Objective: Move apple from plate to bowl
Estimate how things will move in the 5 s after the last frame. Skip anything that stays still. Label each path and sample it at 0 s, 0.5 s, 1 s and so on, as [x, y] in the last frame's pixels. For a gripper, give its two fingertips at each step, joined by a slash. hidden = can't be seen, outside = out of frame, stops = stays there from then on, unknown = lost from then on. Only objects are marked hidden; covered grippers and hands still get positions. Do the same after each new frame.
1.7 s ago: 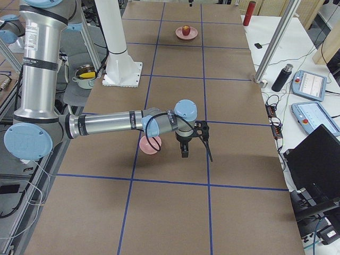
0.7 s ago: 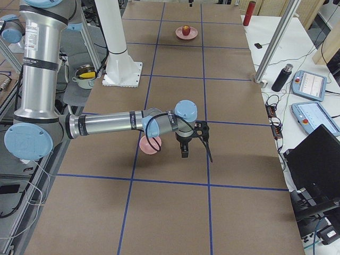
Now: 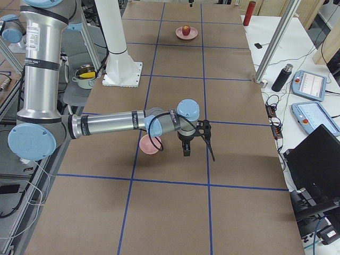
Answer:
small pink bowl: [150, 145] [150, 145] [150, 145] [150, 145] [150, 145] [150, 145] [152, 142] [154, 138] [156, 135] hidden hidden
left gripper: [187, 156]/[187, 152] [185, 157]/[185, 154] [180, 159]/[179, 156] [168, 163]/[168, 159] [163, 163]/[162, 159] [157, 164]/[157, 159] [156, 160]/[156, 156] [158, 154]/[158, 151] [164, 145]/[163, 142] [174, 131]/[174, 129] [179, 117]/[179, 115]
right gripper: [191, 7]/[191, 6] [193, 8]/[193, 6] [194, 10]/[194, 9] [194, 15]/[194, 14] [194, 15]/[194, 14] [194, 15]/[194, 14] [194, 16]/[194, 14] [194, 17]/[193, 16] [192, 21]/[191, 20] [188, 29]/[187, 27] [186, 30]/[186, 28]

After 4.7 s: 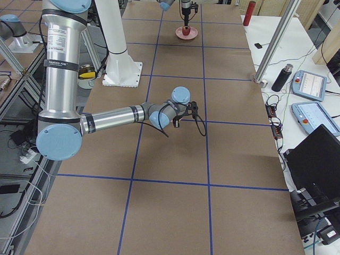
red-yellow apple: [186, 30] [186, 30] [186, 30] [186, 30] [189, 32] [189, 37] [188, 43] [187, 50] [187, 58] [188, 66] [188, 70]
left gripper: [177, 127]/[176, 125] [180, 109]/[180, 107] [183, 91]/[185, 90] [185, 76]/[188, 75] [185, 77]/[188, 76] [186, 80]/[188, 79] [187, 85]/[189, 84] [187, 90]/[189, 89] [188, 100]/[189, 98] [188, 112]/[189, 109] [189, 116]/[189, 113]
right gripper: [186, 30]/[186, 28] [186, 30]/[186, 28] [186, 31]/[186, 29] [186, 31]/[186, 29] [190, 32]/[190, 30] [190, 36]/[190, 34] [189, 43]/[189, 41] [188, 49]/[188, 47] [189, 57]/[189, 55] [191, 65]/[190, 63] [191, 69]/[190, 67]

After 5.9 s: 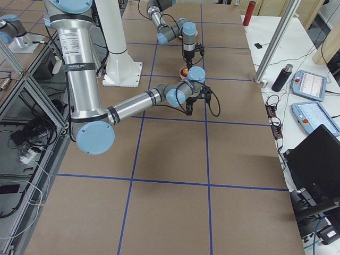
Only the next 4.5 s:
left gripper: [189, 115]/[190, 113] [193, 126]/[193, 123] [197, 136]/[197, 133] [200, 148]/[200, 145] [203, 161]/[203, 158] [203, 170]/[203, 167] [201, 172]/[201, 169] stops
right gripper: [190, 69]/[189, 66] [190, 51]/[189, 49] [190, 33]/[190, 31] [192, 21]/[192, 20] [194, 13]/[194, 12] [194, 7]/[194, 6] [192, 7]/[192, 6] [191, 7]/[191, 5] stops

